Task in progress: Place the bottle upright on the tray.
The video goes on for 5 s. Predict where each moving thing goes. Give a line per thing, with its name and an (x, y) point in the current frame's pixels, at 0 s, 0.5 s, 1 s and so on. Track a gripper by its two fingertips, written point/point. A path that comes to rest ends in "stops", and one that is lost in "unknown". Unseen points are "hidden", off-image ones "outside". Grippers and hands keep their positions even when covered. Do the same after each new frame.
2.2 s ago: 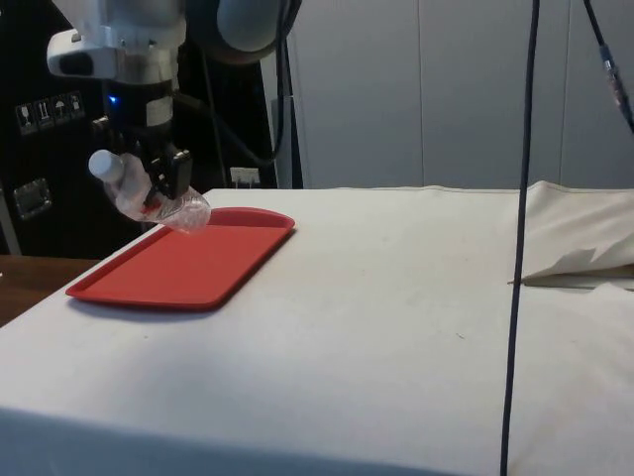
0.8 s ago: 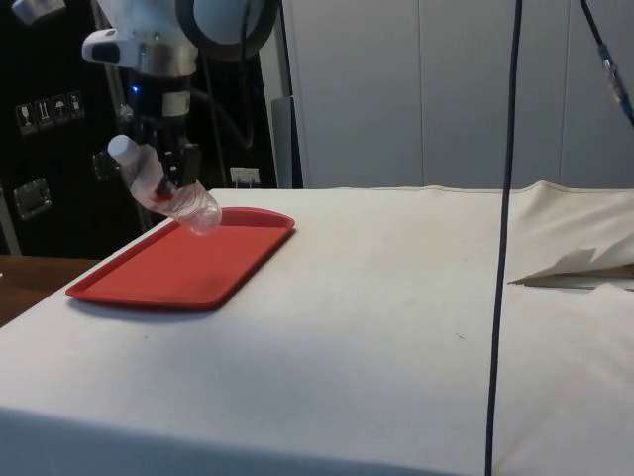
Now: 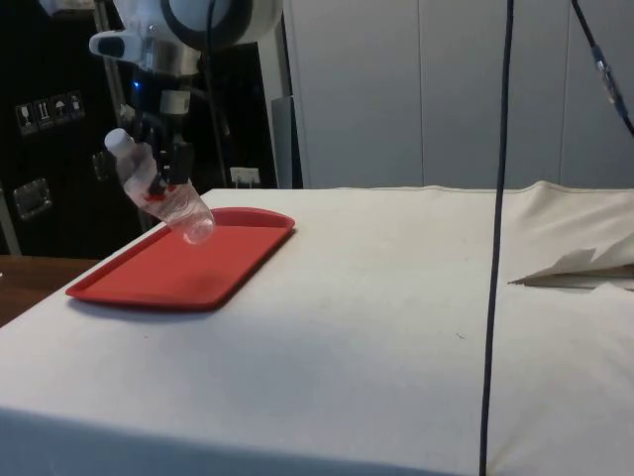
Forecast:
clear plastic bottle with white cap: (163, 190) (164, 188) (164, 189) (163, 198) (165, 208) (165, 212) (170, 208) (172, 204) (173, 205) (174, 203) (175, 208)
black two-finger gripper: (156, 192)/(143, 183) (155, 190)/(142, 180) (156, 190)/(142, 179) (156, 198)/(142, 186) (160, 208)/(145, 195) (161, 211)/(146, 197) (166, 205)/(150, 192) (168, 201)/(151, 189) (170, 200)/(152, 188) (171, 197)/(153, 185) (174, 202)/(155, 190)

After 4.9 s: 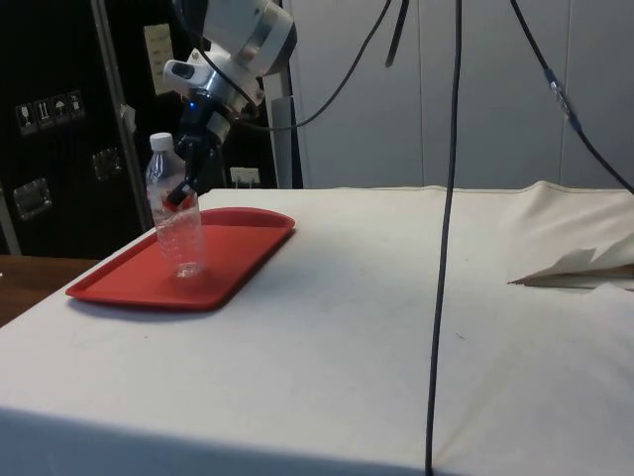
black two-finger gripper: (173, 202)/(155, 190) (174, 201)/(155, 189) (189, 203)/(148, 181) (194, 199)/(150, 175) (201, 189)/(154, 164) (205, 176)/(157, 152) (202, 155)/(155, 137) (199, 134)/(153, 122) (197, 110)/(150, 102) (194, 87)/(146, 78) (190, 65)/(140, 58)

